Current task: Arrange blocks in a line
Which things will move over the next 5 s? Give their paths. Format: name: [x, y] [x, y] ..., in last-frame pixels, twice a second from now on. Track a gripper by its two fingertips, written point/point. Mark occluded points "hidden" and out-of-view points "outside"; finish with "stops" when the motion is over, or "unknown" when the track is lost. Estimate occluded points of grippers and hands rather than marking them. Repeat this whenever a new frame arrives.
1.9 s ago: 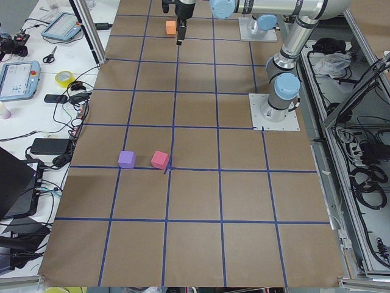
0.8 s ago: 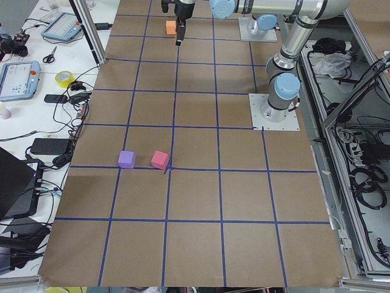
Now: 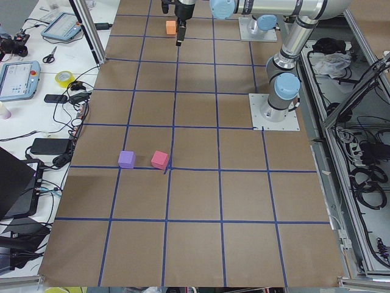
orange block: [171, 27] [171, 27] [171, 27] [171, 27] [171, 27] [171, 27] [171, 27] [171, 27] [169, 32] [167, 38] [165, 43]
robot's right gripper: outside outside [180, 5]/outside [170, 18]/[171, 10] [168, 24]/[168, 17] [168, 27]/[168, 20] [169, 31]/[168, 24] [170, 32]/[168, 25] [169, 31]/[168, 27] [163, 28]/[163, 23] [161, 44]/[162, 39]

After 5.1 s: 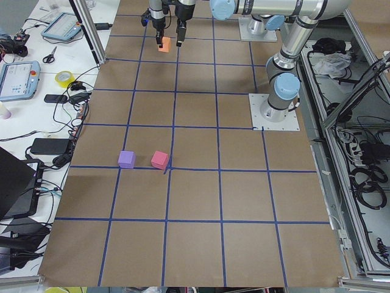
orange block: [165, 45] [167, 61] [167, 67] [167, 71] stops
robot's left gripper: [178, 47]/[178, 35] [178, 47]/[178, 35] [178, 47]/[178, 35] [178, 47]/[178, 35] [177, 51]/[176, 39] [173, 64]/[173, 53] [164, 73]/[163, 61] [161, 68]/[161, 57] [161, 71]/[164, 61] [164, 75]/[166, 65] [165, 76]/[168, 66]
robot's right gripper: [161, 49]/[163, 44] [164, 66]/[166, 60] [164, 73]/[165, 68] [163, 73]/[165, 65] [162, 52]/[165, 43] [166, 17]/[167, 9] [179, 6]/outside [181, 4]/outside [183, 1]/outside outside outside

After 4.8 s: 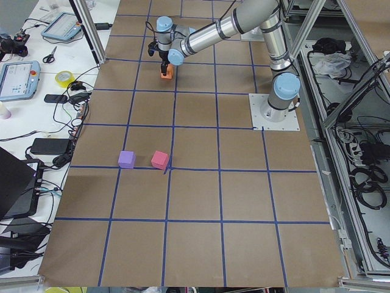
orange block: [167, 71] [162, 73] [157, 75] [148, 84] [141, 101] [141, 121] [141, 140] [141, 150] [142, 154] [143, 158] [143, 158]
robot's left gripper: [165, 76]/[168, 66] [165, 76]/[167, 68] [159, 74]/[161, 68] [145, 89]/[146, 82] [136, 109]/[137, 102] [137, 134]/[138, 126] [139, 148]/[139, 140] [140, 157]/[140, 148] [141, 161]/[141, 152] stops
robot's right gripper: outside outside outside outside outside outside [183, 0]/outside [182, 2]/outside [182, 2]/outside outside outside

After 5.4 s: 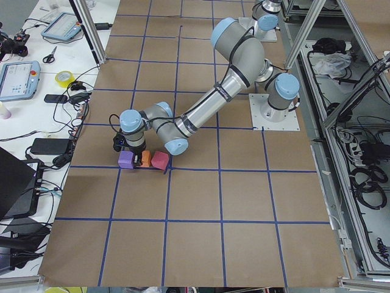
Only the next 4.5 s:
robot's left gripper: [140, 164]/[142, 155] [139, 164]/[141, 155] [140, 166]/[142, 157] [138, 168]/[142, 152] [143, 154]/[146, 137] [160, 122]/[163, 104] [178, 97]/[180, 80] [174, 70]/[174, 56] [178, 50]/[174, 38] [180, 44]/[177, 32]

